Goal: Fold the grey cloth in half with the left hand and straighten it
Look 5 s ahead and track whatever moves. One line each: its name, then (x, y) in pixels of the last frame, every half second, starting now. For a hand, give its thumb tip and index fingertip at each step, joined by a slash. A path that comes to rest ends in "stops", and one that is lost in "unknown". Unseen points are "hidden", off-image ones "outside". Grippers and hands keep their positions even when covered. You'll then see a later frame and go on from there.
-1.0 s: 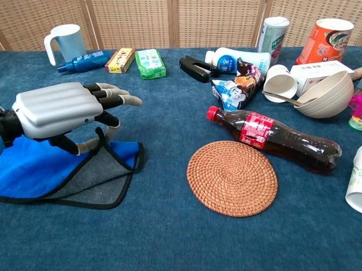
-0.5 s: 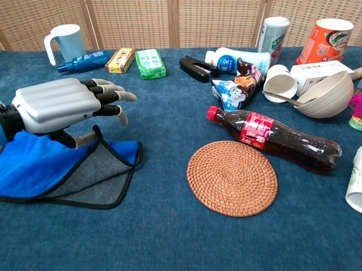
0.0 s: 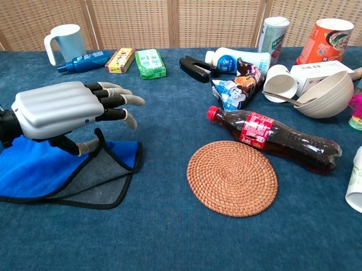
silver robot hand: (101, 141)/(135, 128) (108, 154)/(144, 139) (100, 150)/(137, 130) (86, 143)/(119, 125) (91, 137)/(123, 118) (97, 142)/(129, 124) (101, 149)/(131, 135) (98, 151)/(125, 140) (94, 153)/(123, 142) (80, 142)/(108, 132) (41, 133)/(69, 122)

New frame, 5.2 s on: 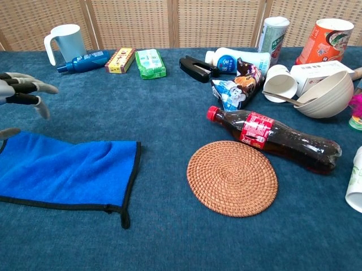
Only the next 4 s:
blue and grey cloth: (64, 172) (64, 172) (64, 172) (64, 172) (63, 170) (58, 167) (54, 164) stops
silver robot hand: (20, 130)/(48, 119) (4, 141)/(27, 132) (7, 138)/(28, 129) (8, 139)/(16, 134) (7, 135)/(13, 132) (1, 130)/(10, 125) (0, 125)/(21, 114) (0, 113)/(5, 95) outside

